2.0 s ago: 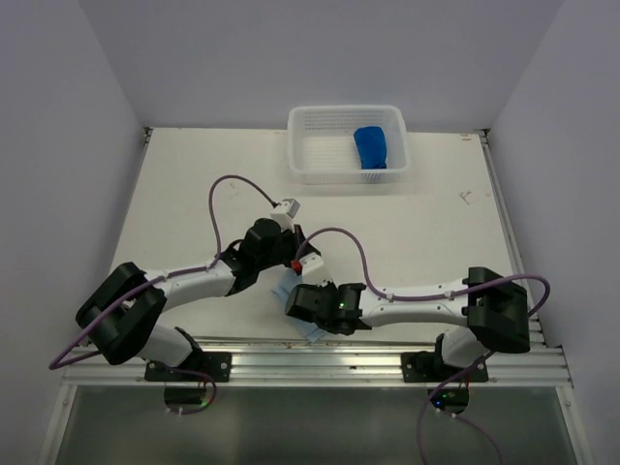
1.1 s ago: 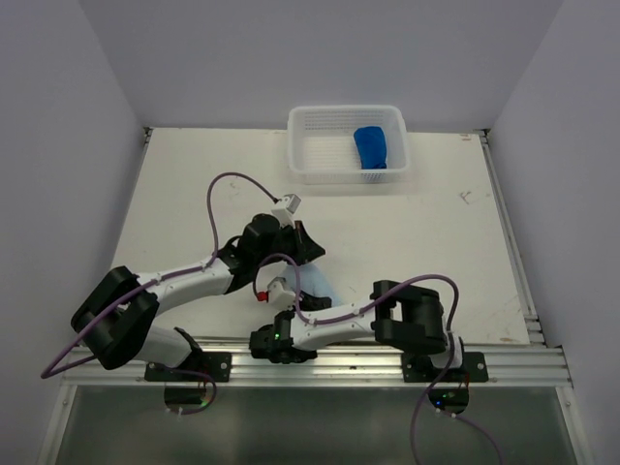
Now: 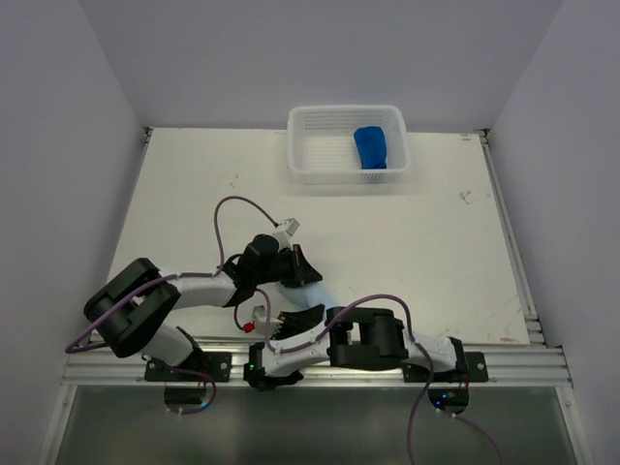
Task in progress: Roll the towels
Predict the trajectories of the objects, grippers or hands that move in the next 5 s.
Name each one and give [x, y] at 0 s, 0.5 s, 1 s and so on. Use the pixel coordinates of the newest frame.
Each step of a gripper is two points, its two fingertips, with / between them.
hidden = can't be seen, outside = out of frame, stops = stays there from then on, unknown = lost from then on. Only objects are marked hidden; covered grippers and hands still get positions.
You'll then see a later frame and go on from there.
light blue towel: [309, 301] [309, 301] [309, 301] [311, 301] [310, 302] [305, 304] [301, 306] [299, 307] [298, 307] [297, 307] [292, 305]
robot's left gripper: [321, 276]/[321, 276] [317, 277]/[317, 277] [316, 275]/[316, 275] [320, 275]/[320, 275] [322, 275]/[322, 275] [312, 273]/[312, 273] [307, 278]/[307, 278] [306, 278]/[307, 278] [305, 278]/[305, 278] [304, 278]/[304, 278] [308, 262]/[309, 262]
robot's right gripper: [319, 308]/[321, 305] [316, 311]/[319, 306] [316, 321]/[325, 309] [320, 332]/[332, 317] [327, 341]/[339, 326] [331, 373]/[345, 353] [340, 324]/[359, 307] [319, 313]/[342, 297] [309, 324]/[328, 309] [319, 310]/[319, 310] [318, 316]/[319, 316]

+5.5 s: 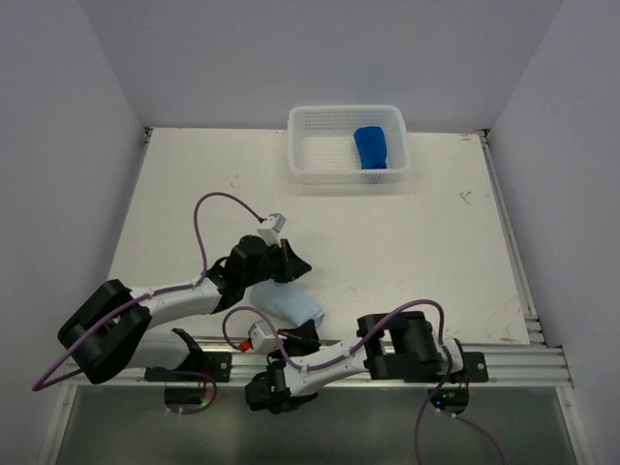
robot's left gripper: [309, 266]/[310, 266] [304, 278]/[305, 278] [303, 281]/[303, 281] [303, 280]/[303, 280] [303, 280]/[304, 280] [303, 279]/[304, 279] [303, 280]/[304, 280] [304, 279]/[304, 279] [305, 278]/[305, 278] [307, 276]/[307, 276] [304, 265]/[305, 265]
robot's right gripper: [309, 320]/[310, 320] [316, 320]/[316, 319] [313, 324]/[318, 318] [314, 334]/[327, 317] [299, 349]/[316, 323] [298, 320]/[316, 297] [295, 314]/[313, 291] [297, 323]/[315, 301] [299, 321]/[318, 301] [301, 320]/[316, 305] [306, 311]/[315, 303]

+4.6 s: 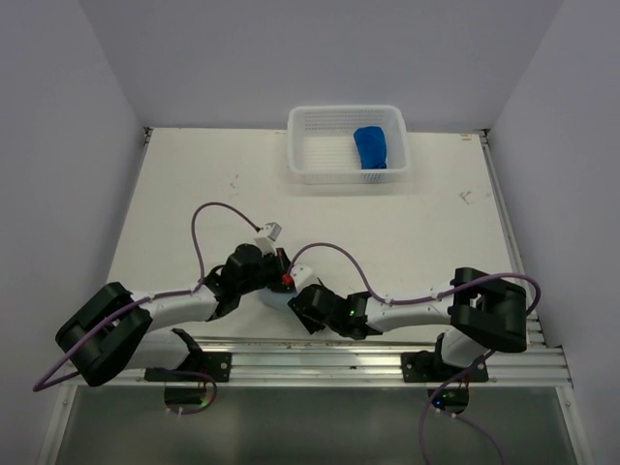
light blue towel: [293, 302] [293, 297] [292, 291] [272, 258] [283, 166] [313, 128] [338, 134] [339, 144] stops
robot's left gripper: [307, 275]/[307, 275] [299, 259]/[300, 259] [269, 235]/[270, 235] [255, 229]/[256, 229] [245, 208]/[246, 208] [239, 202]/[240, 202] [245, 209]/[246, 209] [249, 212]/[251, 212] stops
robot's right gripper: [303, 316]/[315, 305] [307, 311]/[316, 303] [310, 306]/[319, 298] [296, 266]/[304, 257] [297, 167]/[307, 161] [317, 146]/[327, 143] [340, 150]/[349, 150] [341, 162]/[350, 164] [343, 166]/[353, 167] [343, 166]/[356, 168] [342, 163]/[358, 166]

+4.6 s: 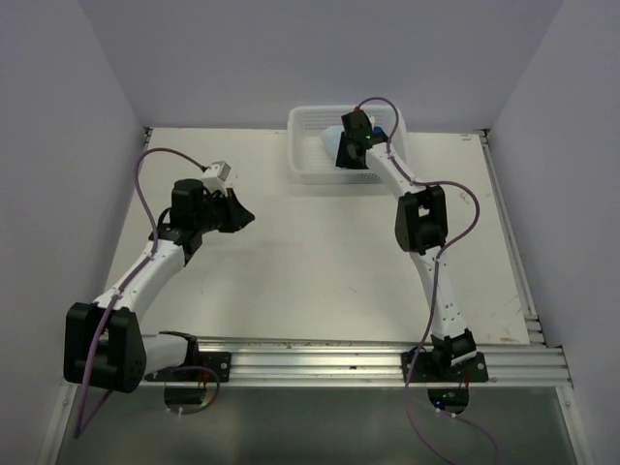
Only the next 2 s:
robot's left gripper: [252, 216]/[253, 216] [252, 215]/[253, 215] [252, 216]/[253, 216] [247, 212]/[250, 212] [224, 203]/[246, 204]
robot's right gripper: [343, 166]/[356, 168] [342, 162]/[359, 165] [342, 156]/[366, 160] [346, 115]/[377, 118] [397, 173]/[434, 180]

